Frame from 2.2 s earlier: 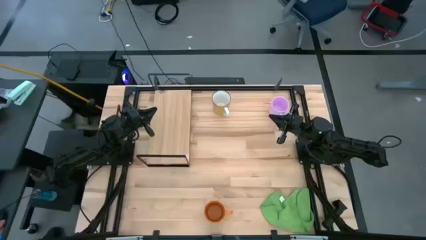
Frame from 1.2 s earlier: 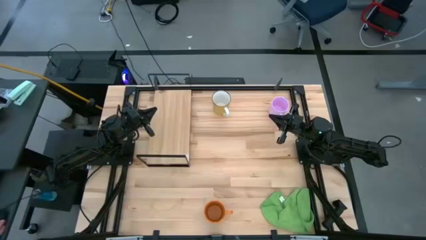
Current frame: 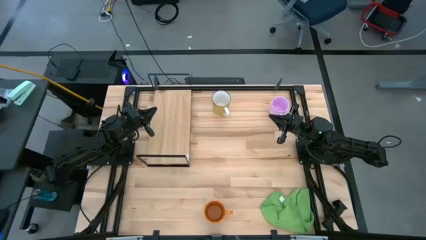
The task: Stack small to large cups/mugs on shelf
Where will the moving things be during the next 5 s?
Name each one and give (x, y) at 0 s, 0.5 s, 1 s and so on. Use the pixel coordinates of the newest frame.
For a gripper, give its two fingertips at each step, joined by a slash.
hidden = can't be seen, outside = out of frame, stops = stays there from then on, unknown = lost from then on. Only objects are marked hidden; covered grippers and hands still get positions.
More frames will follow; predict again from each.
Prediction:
robot's left gripper: (156, 107)/(157, 108) (156, 107)/(157, 108) (156, 107)/(157, 108) (156, 107)/(157, 108) (156, 107)/(157, 108) (156, 107)/(157, 108) (156, 107)/(157, 108) (156, 107)/(156, 107) (157, 109)/(157, 109) (153, 117)/(153, 117) (152, 121)/(151, 121)
robot's right gripper: (269, 115)/(269, 115) (269, 115)/(269, 115) (269, 115)/(269, 115) (269, 115)/(269, 115) (269, 115)/(269, 115) (269, 115)/(269, 115) (269, 115)/(269, 115) (271, 112)/(271, 112) (274, 110)/(274, 109) (286, 122)/(286, 121) (264, 151)/(264, 151)

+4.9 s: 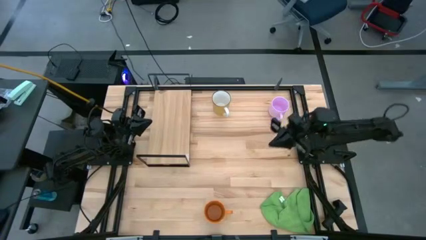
robot's left gripper: (152, 120)/(151, 121) (152, 123)/(152, 123) (152, 125)/(152, 125) (146, 135)/(146, 135) (145, 143)/(145, 143) (158, 134)/(158, 134) stops
robot's right gripper: (269, 145)/(269, 145) (253, 170)/(253, 170) (245, 189)/(245, 189) (240, 190)/(240, 190) (238, 197)/(238, 197) (230, 198)/(230, 197) (223, 193)/(223, 191) (221, 197)/(221, 193) (223, 205)/(222, 202) stops

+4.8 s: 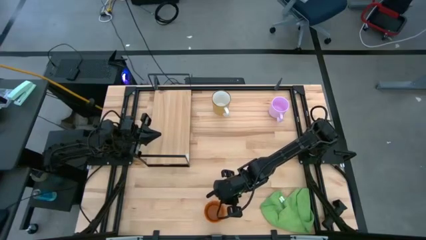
orange mug: (216, 211) (216, 211) (216, 212) (218, 214) (220, 213) (222, 212) (223, 211) (218, 173) (217, 131) (214, 123) (212, 125)
robot's right gripper: (221, 204)/(221, 201) (221, 205)/(221, 201) (220, 204)/(220, 200) (220, 207)/(220, 203) (221, 206)/(220, 203) (222, 205)/(222, 203) (221, 202)/(221, 202) (216, 169)/(216, 168) (219, 124)/(219, 124) (215, 114)/(216, 114) (213, 117)/(214, 117)

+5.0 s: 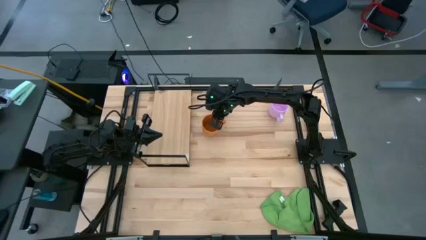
robot's left gripper: (162, 135)/(162, 135) (162, 134)/(162, 135) (162, 134)/(162, 135) (162, 133)/(162, 134) (162, 133)/(162, 133) (162, 133)/(162, 133) (162, 133)/(162, 133) (162, 132)/(161, 133) (157, 127)/(157, 128) (155, 118)/(155, 119) (157, 119)/(157, 120)
robot's right gripper: (213, 117)/(214, 117) (214, 113)/(214, 113) (212, 115)/(212, 115) (210, 115)/(210, 115) (209, 116)/(209, 115) (208, 116)/(209, 115) (208, 116)/(209, 114) (211, 108)/(212, 106) (220, 67)/(222, 65) (227, 65)/(229, 63) (228, 88)/(230, 86)

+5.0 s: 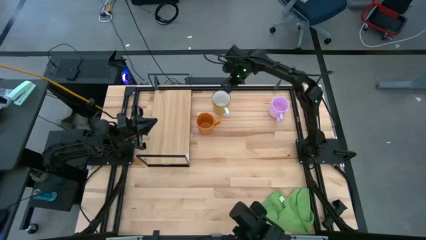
yellow mug with white handle: (222, 103) (222, 103) (222, 103) (222, 103) (221, 102) (217, 101) (214, 101) (211, 101) (208, 101) stops
robot's right gripper: (228, 88)/(230, 86) (226, 93)/(228, 91) (227, 93)/(229, 91) (226, 96)/(228, 94) (225, 93)/(225, 93) (218, 92)/(218, 91) (215, 91)/(215, 90) (212, 92)/(212, 91) (208, 91)/(209, 90) stops

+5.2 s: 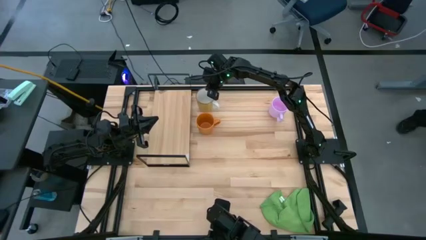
purple mug: (279, 108) (279, 108) (279, 108) (279, 108) (279, 108) (279, 108) (279, 108) (270, 113) (255, 122) (228, 138) (213, 145)
robot's right gripper: (206, 91)/(206, 88) (208, 86)/(209, 83) (239, 72)/(241, 69) (274, 84)/(277, 82) (275, 107)/(278, 105) (272, 105)/(275, 104) (270, 108)/(273, 107) (270, 108)/(271, 108) (253, 126)/(253, 126) (232, 144)/(232, 143) (217, 151)/(217, 151)

